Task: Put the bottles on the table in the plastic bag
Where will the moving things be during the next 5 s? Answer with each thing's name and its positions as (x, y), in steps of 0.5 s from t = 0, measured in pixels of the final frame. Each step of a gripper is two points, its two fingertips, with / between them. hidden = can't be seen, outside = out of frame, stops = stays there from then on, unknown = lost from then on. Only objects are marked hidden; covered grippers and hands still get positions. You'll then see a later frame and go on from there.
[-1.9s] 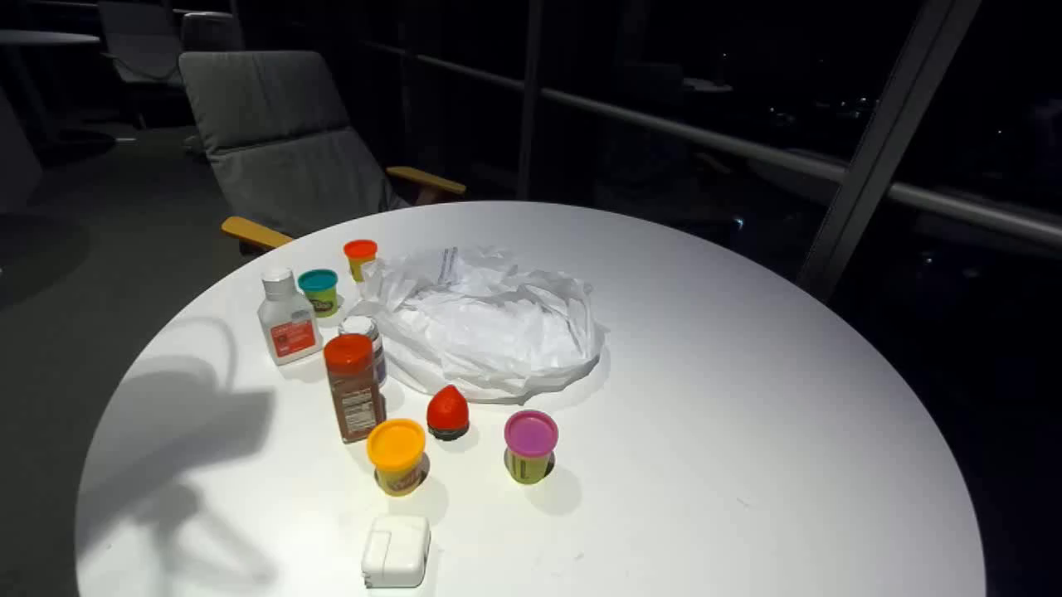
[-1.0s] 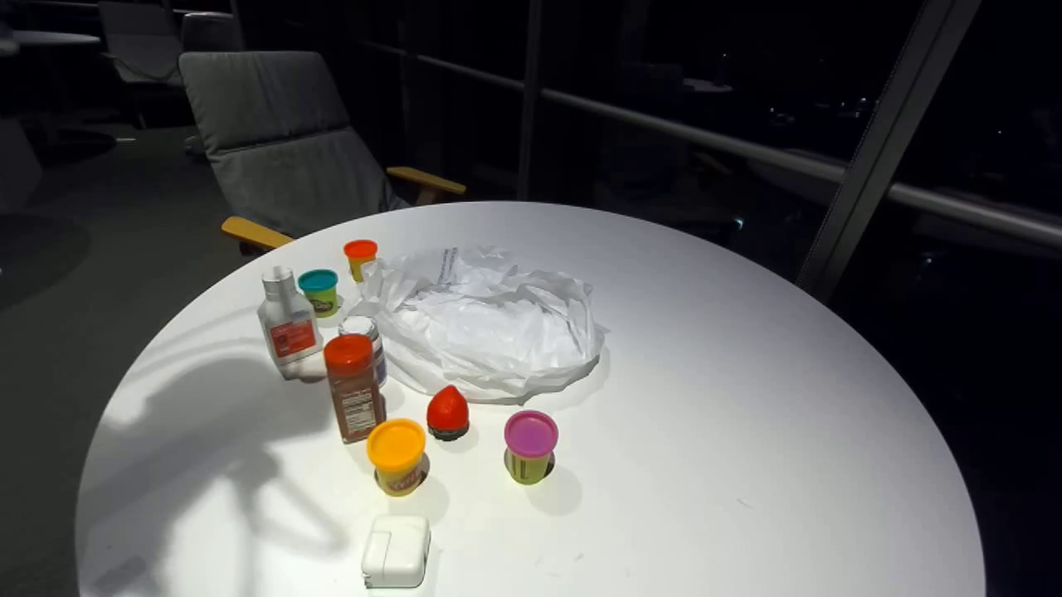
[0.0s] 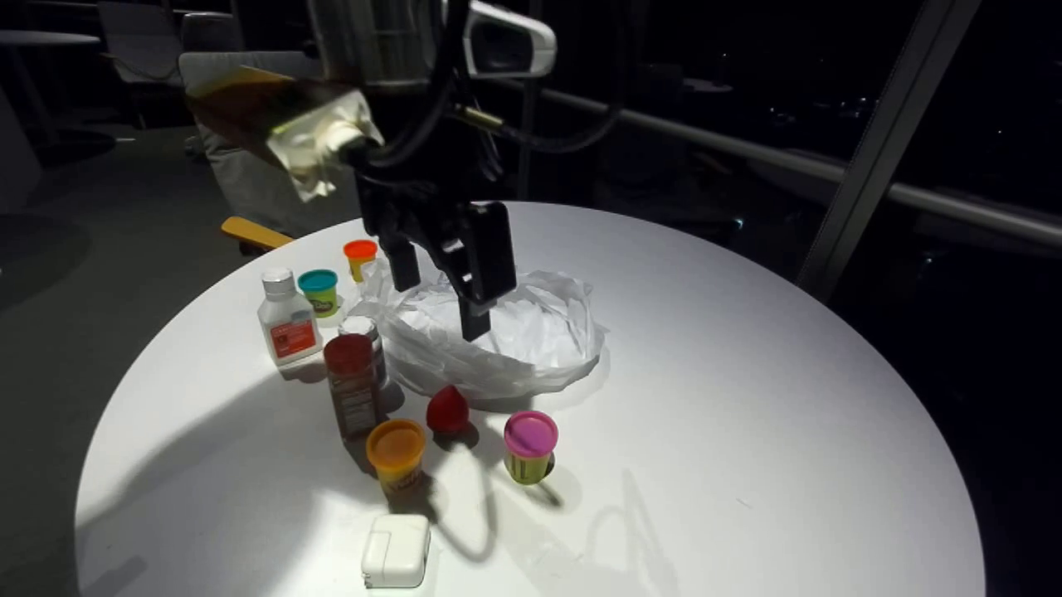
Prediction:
yellow tub with magenta lid: (529, 446) (529, 446) (529, 446) (529, 446) (537, 444) (539, 364) (461, 297) (485, 319) (506, 328) stops
gripper: (477, 332)/(412, 289) (535, 419)/(475, 364) (538, 451)/(489, 389) (554, 474)/(507, 409) (541, 465)/(517, 427) (555, 381)/(530, 348) (458, 290)/(437, 268) (497, 328)/(477, 308) (524, 275)/(486, 242) (471, 243)/(423, 207) (353, 305)/(282, 266)

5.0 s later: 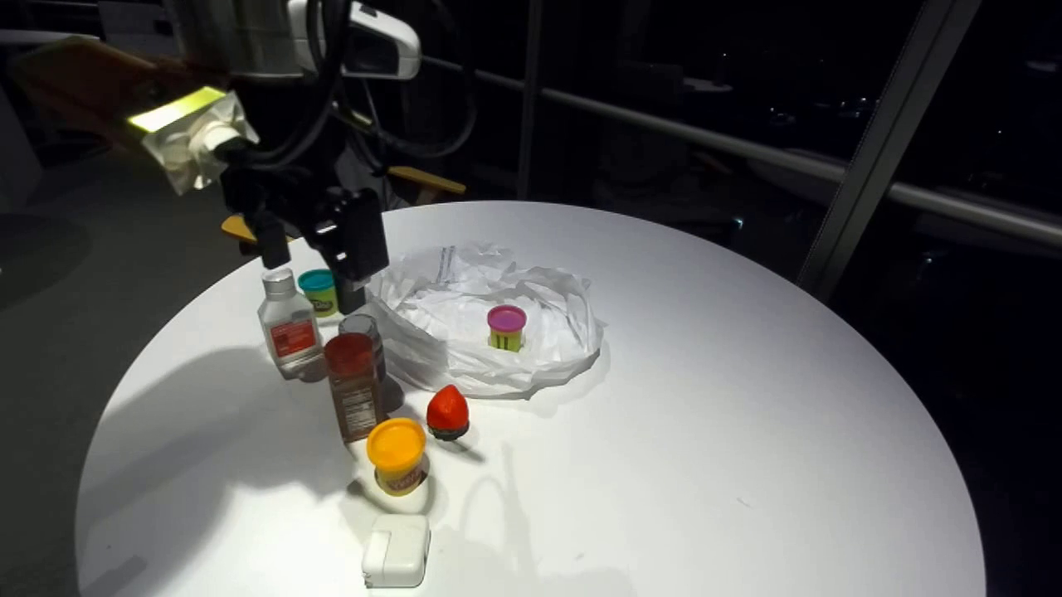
spice bottle with red cap: (353, 388) (353, 388) (353, 388) (356, 387) (362, 386) (367, 356) (373, 247) (422, 236) (477, 266) (483, 278) (483, 282)
gripper: (353, 305)/(282, 266) (321, 345)/(241, 310) (347, 369)/(271, 338) (384, 357)/(317, 327) (393, 370)/(358, 352) (392, 334)/(360, 318) (390, 213)/(360, 204) (440, 215)/(414, 205) (498, 251)/(475, 241) (498, 252)/(470, 237) (502, 169)/(459, 145)

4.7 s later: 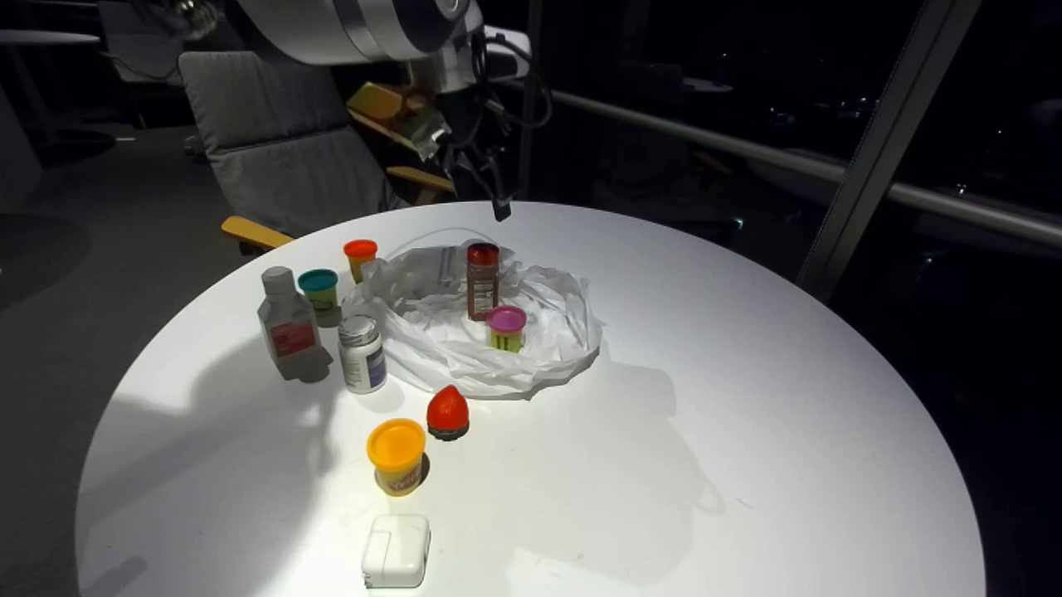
small white pill bottle: (362, 353) (362, 353) (362, 353) (362, 353) (362, 353) (365, 354) (369, 352) (319, 317) (316, 251) (384, 262) (432, 269)
gripper: (503, 215)/(465, 194) (470, 176)/(426, 150) (358, 304)/(320, 263) (333, 335)/(292, 291) (351, 353)/(307, 311) (362, 358)/(321, 322) (388, 356)/(360, 339) (321, 312)/(290, 300) (325, 241)/(295, 228) (394, 258)/(367, 243) (443, 264)/(416, 249)

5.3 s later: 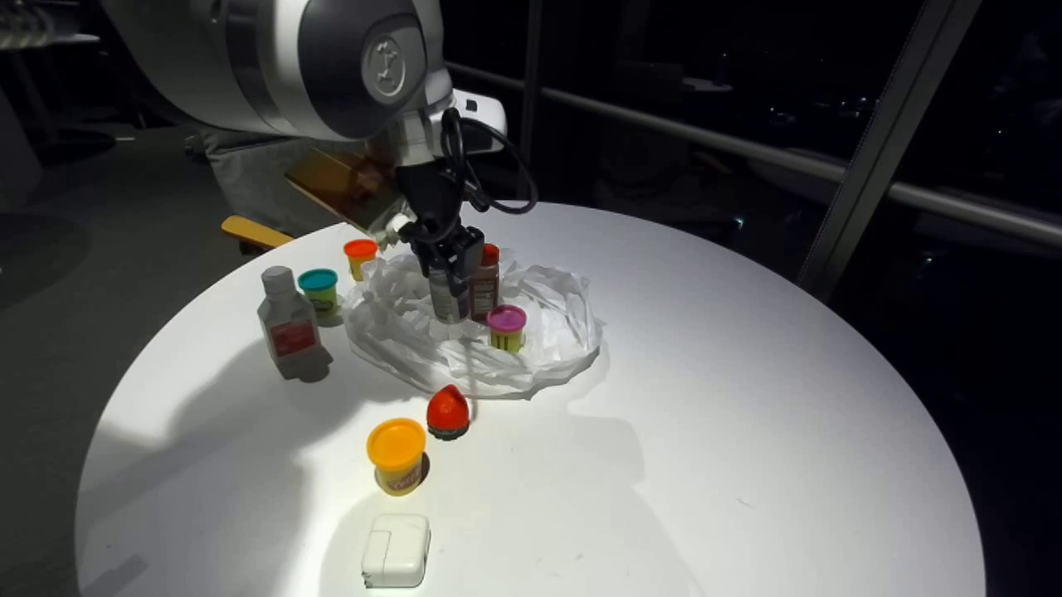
small white pill bottle: (450, 294) (451, 312) (446, 322) (444, 324) (443, 325) hidden hidden hidden hidden hidden hidden
red toy strawberry: (448, 413) (448, 413) (448, 413) (448, 413) (448, 413) (448, 413) (449, 414) (452, 417) (453, 420) (455, 423) (476, 418)
gripper: (458, 290)/(432, 274) (462, 313)/(436, 296) (459, 328)/(430, 310) (453, 267)/(398, 239) (471, 314)/(403, 282) (447, 408)/(383, 370) (479, 422)/(417, 385) (503, 421)/(441, 383) (490, 433)/(429, 392) (476, 439)/(431, 408) (489, 431)/(456, 410)

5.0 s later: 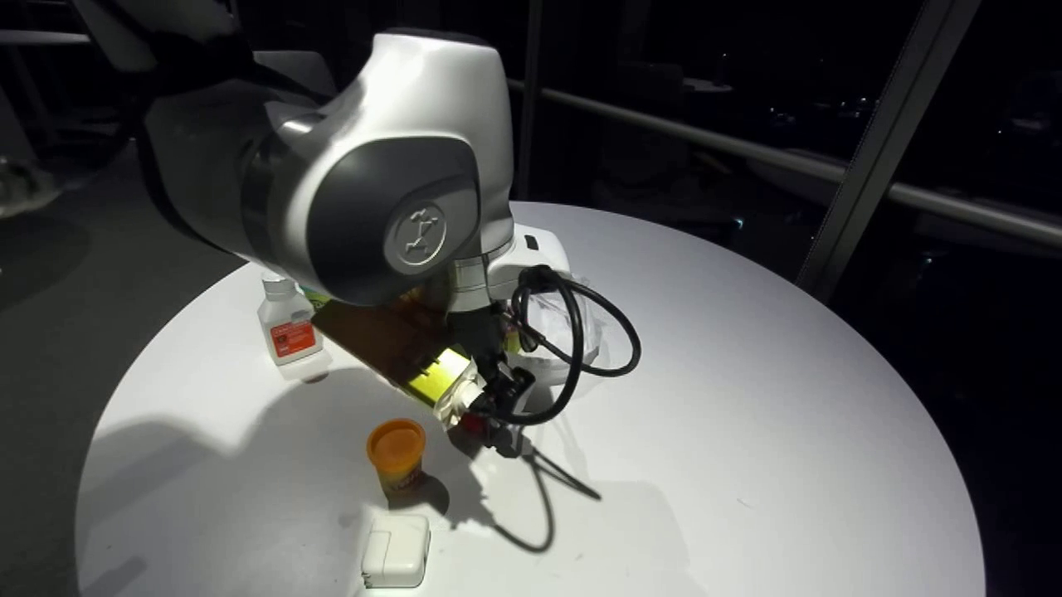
red toy strawberry: (476, 418) (465, 314) (459, 307) (453, 307) (451, 307) (451, 307) hidden hidden (451, 307) hidden hidden
yellow tub with light orange lid: (397, 456) (397, 456) (397, 456) (397, 456) (397, 456) (397, 456) (397, 456) (397, 456) (397, 456) (397, 459) (410, 478)
gripper: (489, 431)/(456, 410) (487, 336)/(456, 318) (438, 282)/(415, 264) (449, 291)/(417, 266) (489, 216)/(443, 187) (467, 212)/(402, 181) (419, 377)/(355, 320) (403, 439)/(337, 379) (408, 465)/(340, 412) (434, 481)/(362, 433) (441, 478)/(392, 445)

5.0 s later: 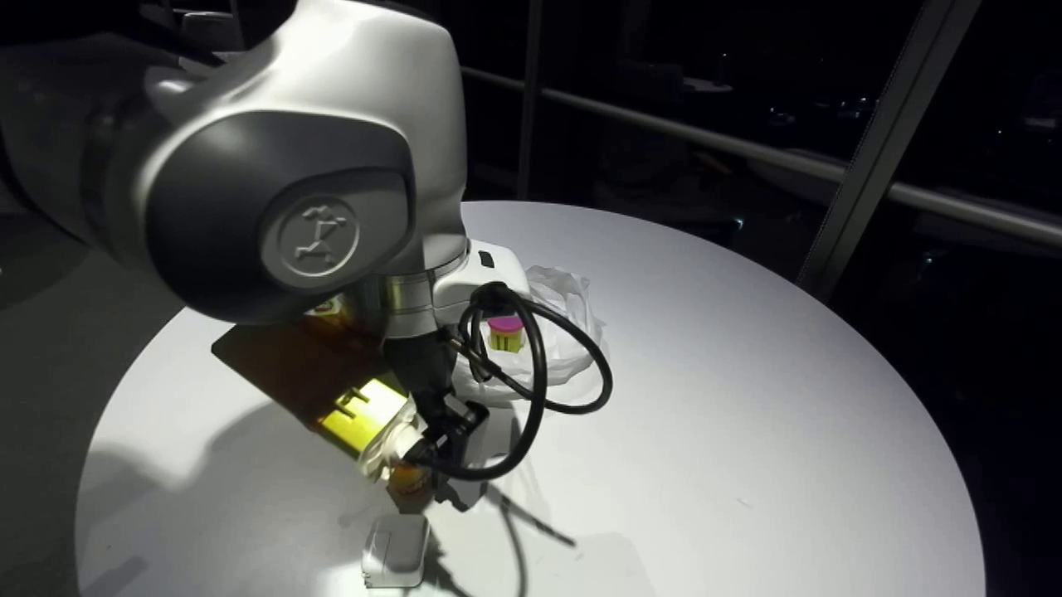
yellow tub with light orange lid: (410, 478) (432, 389) (465, 324) (499, 261) (529, 262) (525, 292) stops
gripper: (441, 478)/(392, 445) (461, 414)/(426, 392) (493, 245)/(462, 229) (520, 254)/(494, 240) (552, 274)/(527, 260) (566, 249)/(520, 221) (576, 215)/(514, 180) (504, 394)/(423, 329) (452, 501)/(342, 457) (446, 529)/(332, 505) (430, 559)/(324, 531)

